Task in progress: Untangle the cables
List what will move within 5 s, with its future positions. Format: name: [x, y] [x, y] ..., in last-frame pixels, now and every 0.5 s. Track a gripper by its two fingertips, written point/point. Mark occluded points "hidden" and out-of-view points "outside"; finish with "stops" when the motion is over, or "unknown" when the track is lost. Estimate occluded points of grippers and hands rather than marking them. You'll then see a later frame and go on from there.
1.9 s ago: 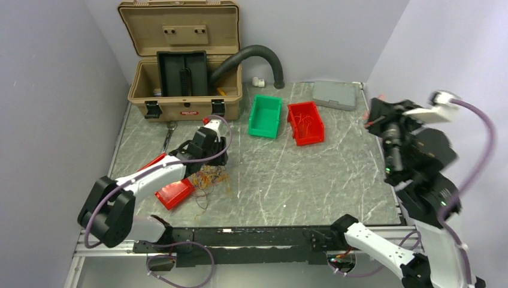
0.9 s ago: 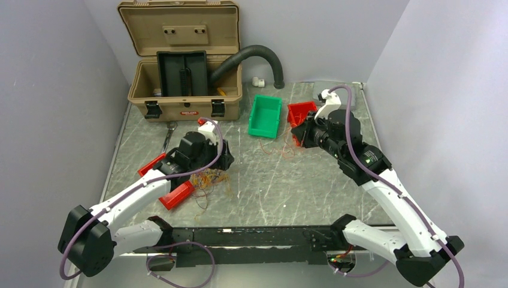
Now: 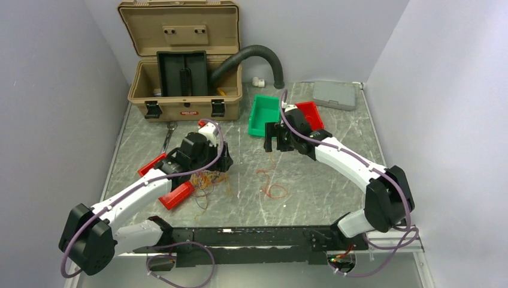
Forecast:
orange cable: [272, 185] [273, 187] [274, 189] [274, 191] [275, 194] [276, 200] [277, 201] [279, 203] [269, 150] [277, 104] [294, 81]
robot's left gripper: [216, 158]/[232, 161] [226, 162]/[241, 167] [245, 176]/[258, 183] [257, 171]/[266, 175] [260, 171]/[261, 172] [252, 170]/[253, 171] [236, 160]/[239, 161] [228, 160]/[231, 161] [220, 155]/[223, 156] stops
robot's right gripper: [265, 146]/[286, 144] [267, 157]/[275, 156] [273, 153]/[273, 153] [273, 155]/[274, 155] [275, 176]/[276, 176] [260, 188]/[280, 182] [262, 196]/[281, 186] [269, 188]/[269, 188] [258, 147]/[258, 147] [292, 102]/[292, 102] [311, 70]/[311, 70]

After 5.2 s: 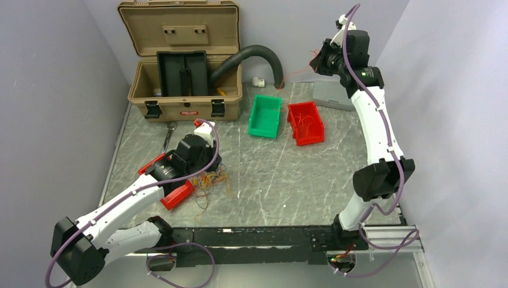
orange cable: [296, 72] [301, 98] [303, 116] [304, 120] [305, 124] [305, 124] [305, 124] hidden [305, 124] stops
robot's right gripper: [311, 63]/[311, 63] [316, 68]/[316, 68] [312, 96]/[312, 96] [306, 118]/[306, 118] [310, 128]/[310, 128] [307, 111]/[320, 113] [280, 115]/[293, 109] [281, 119]/[291, 109] [281, 109]/[293, 101] [293, 106]/[304, 101] [289, 117]/[299, 109]

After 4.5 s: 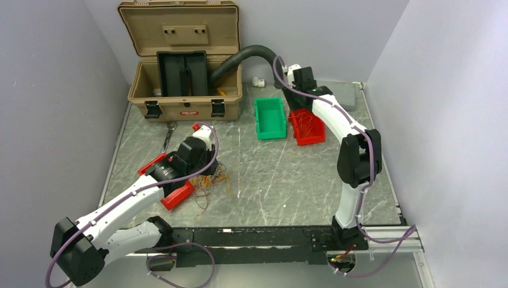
robot's left gripper: [213, 163]/[218, 163] [213, 163]/[217, 163] [213, 163]/[218, 164] [212, 163]/[217, 163] [213, 161]/[217, 162] [213, 161]/[218, 162] [213, 161]/[218, 162] [213, 161]/[218, 163] [203, 165]/[216, 167] [194, 171]/[210, 171] [197, 172]/[210, 171]
robot's right gripper: [293, 107]/[304, 101] [289, 117]/[299, 109] [285, 123]/[294, 115] [284, 120]/[291, 113] [285, 115]/[288, 112] [285, 111]/[285, 111] [300, 107]/[300, 107] [297, 123]/[301, 123] [289, 114]/[309, 112] [257, 154]/[274, 149] [230, 180]/[241, 175]

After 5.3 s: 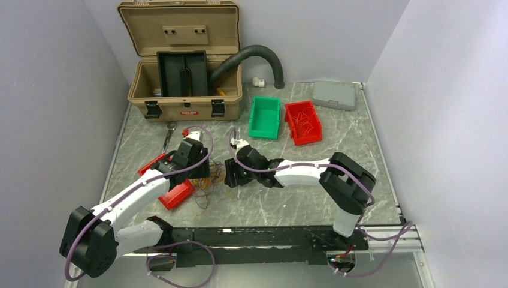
yellow cable: [217, 181] [217, 181] [232, 171] [254, 166] [273, 164] [281, 163] [287, 156] [289, 149] [290, 147] [301, 148] [316, 149]
tangled multicolour cable bundle: [209, 183] [209, 183] [213, 178] [221, 174] [227, 173] [227, 174] [234, 175] [235, 175] [235, 175] [242, 174] [254, 172]
robot's left gripper: [197, 171]/[209, 170] [199, 172]/[207, 172] [204, 172]/[204, 172] [204, 172]/[204, 172] [197, 170]/[197, 170] [191, 164]/[191, 164] [212, 162]/[223, 164] [231, 152]/[249, 163] [240, 150]/[255, 165] [252, 166]/[258, 172] [232, 156]/[232, 156]
robot's right gripper: [225, 182]/[234, 178] [226, 183]/[226, 183] [250, 167]/[250, 167] [300, 158]/[301, 158] [343, 155]/[343, 155] [346, 154]/[346, 154] [324, 144]/[325, 144] [318, 127]/[318, 127] [318, 128]/[318, 128] [321, 127]/[321, 127] [361, 133]/[361, 133]

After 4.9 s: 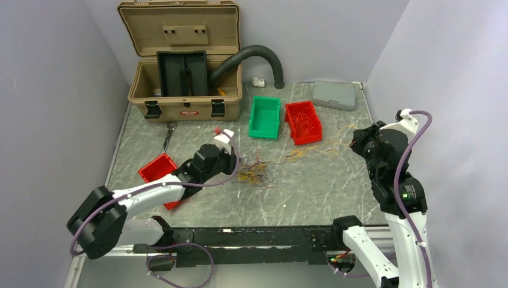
yellow cable: [316, 149] [318, 148] [316, 140] [312, 129] [310, 136] [310, 144] [318, 144] [320, 138] [304, 116] [293, 103] [279, 93]
tangled multicolour cable bundle: [252, 173] [266, 170] [273, 170] [274, 170] [258, 169] [241, 169] [235, 169] [230, 169] stops
robot's left gripper: [239, 159]/[239, 159] [217, 155]/[229, 158] [255, 146]/[269, 161] [284, 149]/[292, 164] [264, 162]/[264, 162] [219, 158]/[219, 158] [202, 162]/[202, 162] [208, 158]/[208, 158] stops
robot's right gripper: [356, 131]/[357, 131] [352, 139]/[352, 139] [341, 111]/[342, 111] [335, 100]/[335, 100] [378, 106]/[379, 106] [391, 132]/[391, 132] [397, 135]/[397, 136] [342, 118]/[343, 118] [322, 84]/[323, 84] [316, 62]/[316, 62] [290, 60]/[291, 60]

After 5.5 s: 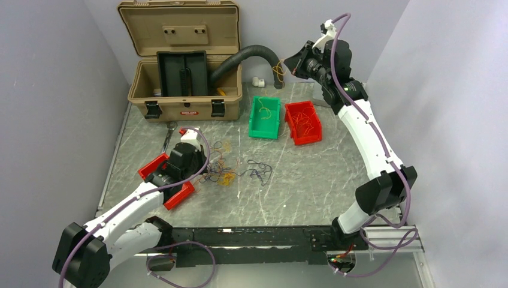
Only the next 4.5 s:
yellow cable: [271, 93] [266, 117] [264, 119] stops
tangled multicolour cable bundle: [230, 169] [230, 169] [230, 169] [234, 172] [239, 174] [240, 178] [246, 176] [255, 170] [264, 164] [268, 163]
robot's left gripper: [208, 160]/[208, 160] [208, 160]/[208, 160] [209, 161]/[209, 161] [217, 161]/[217, 161] [234, 161]/[234, 161] [241, 164]/[241, 164] [232, 159]/[242, 165] [231, 167]/[244, 173] [235, 170]/[250, 178] [251, 164]/[265, 176]
robot's right gripper: [285, 61]/[285, 61] [270, 105]/[270, 105] [265, 115]/[265, 115] [262, 113]/[275, 111] [261, 152]/[276, 142] [251, 166]/[260, 155] [258, 155]/[259, 154] [266, 134]/[267, 134] [275, 123]/[275, 123] [276, 124]/[276, 124]

